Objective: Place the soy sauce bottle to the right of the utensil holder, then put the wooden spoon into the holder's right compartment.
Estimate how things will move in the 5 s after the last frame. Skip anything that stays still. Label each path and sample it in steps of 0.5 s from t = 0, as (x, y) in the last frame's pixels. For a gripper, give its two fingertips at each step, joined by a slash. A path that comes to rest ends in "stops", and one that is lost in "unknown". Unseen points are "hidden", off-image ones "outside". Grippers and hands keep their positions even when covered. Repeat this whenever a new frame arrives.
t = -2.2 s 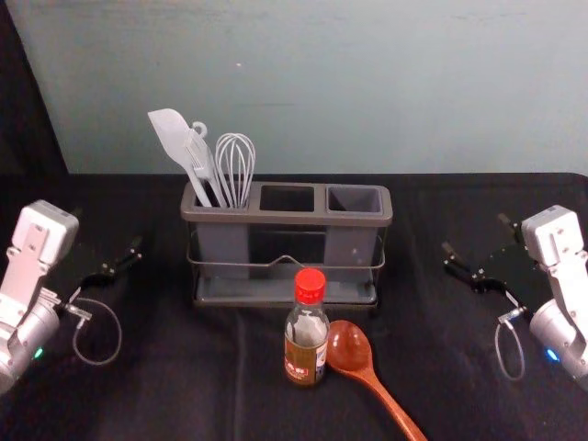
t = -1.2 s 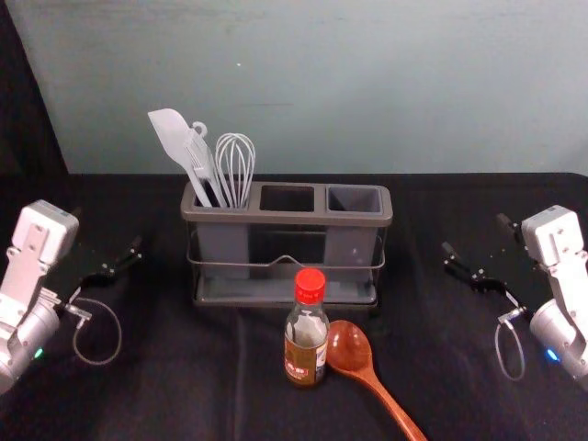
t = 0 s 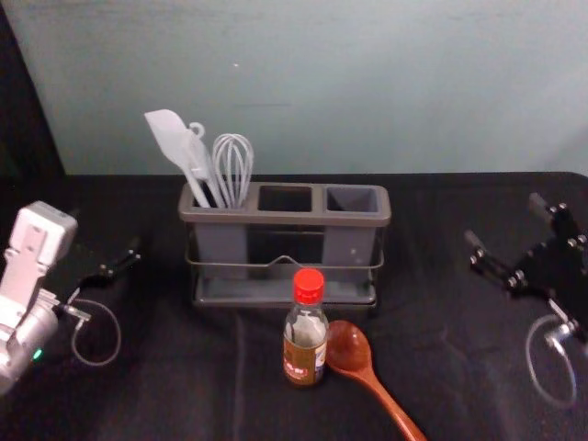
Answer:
soy sauce bottle with red cap: (306, 332) (306, 332) (306, 332) (306, 332) (306, 332) (306, 332) (306, 332) (306, 331) (308, 327) (340, 321) (457, 315)
robot's right gripper: (470, 239)/(531, 201) (443, 297)/(500, 246) (373, 349)/(414, 288) (322, 347)/(358, 287) (302, 326)/(339, 271) (283, 309)/(319, 257) (279, 307)/(316, 257) (284, 299)/(310, 263) (291, 291)/(306, 271) (317, 282)/(333, 260) (458, 281)/(477, 263)

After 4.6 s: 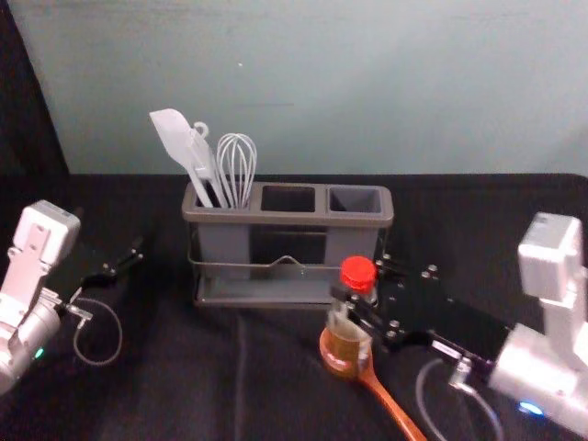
soy sauce bottle with red cap: (350, 320) (484, 313) (465, 268) (440, 242) (423, 236) (418, 234) stops
robot's right gripper: (338, 284)/(354, 262) (480, 271)/(499, 255) (467, 219)/(486, 206) (434, 196)/(451, 184) (415, 193)/(432, 182) (412, 193)/(429, 183) (411, 193)/(431, 181) (402, 199)/(441, 176) (411, 187)/(457, 158) (427, 184)/(477, 140) (377, 279)/(422, 235)

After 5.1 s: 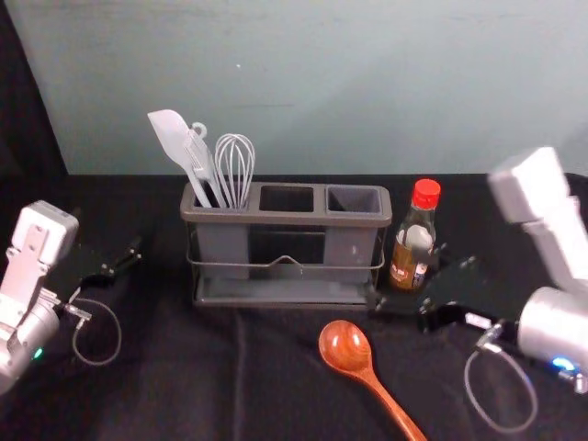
wooden spoon: (367, 377) (367, 377) (367, 377) (367, 377) (367, 377) (367, 377) (367, 377) (367, 377) (367, 377) (370, 361) (382, 285)
robot's right gripper: (367, 299)/(411, 256) (336, 342)/(378, 302) (318, 343)/(358, 306) (317, 351)/(356, 314) (317, 356)/(356, 319) (318, 362)/(357, 324) (318, 366)/(358, 329) (318, 366)/(358, 329) (321, 363)/(354, 332) (322, 355)/(356, 324) (331, 269)/(369, 233)

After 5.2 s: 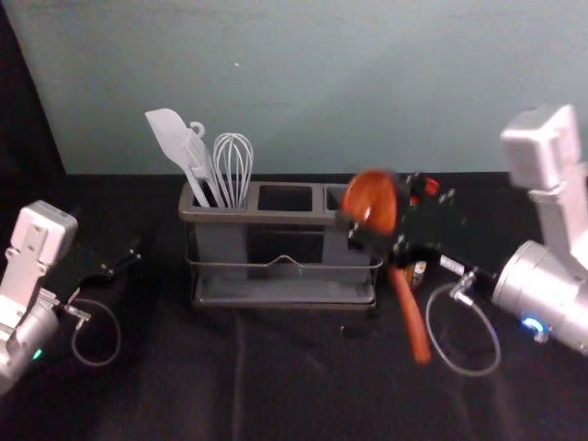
wooden spoon: (387, 248) (379, 121) (359, 78) (357, 86) (358, 106) (360, 126) (362, 140) (365, 152) (361, 164) (353, 178) (349, 187)
robot's right gripper: (343, 206)/(387, 167) (334, 81)/(386, 43) (314, 32)/(362, 3) (305, 47)/(350, 20) (304, 69)/(348, 40) (323, 93)/(366, 61) (341, 114)/(383, 84) (341, 123)/(381, 94) (328, 130)/(368, 102) (323, 147)/(362, 119) (320, 160)/(357, 132)

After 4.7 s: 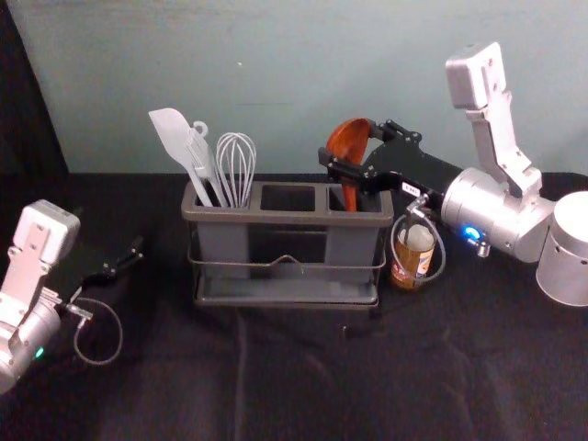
wooden spoon: (350, 183) (348, 189) (344, 193) (336, 194) stops
robot's right gripper: (321, 154)/(359, 125) (320, 164)/(357, 136) (319, 168)/(355, 139) (316, 172)/(360, 138) (317, 171)/(360, 137) (342, 149)/(395, 115) (398, 196)/(461, 164) (434, 256)/(500, 232) (434, 286)/(494, 271) (428, 289)/(486, 273) (428, 289)/(486, 273)

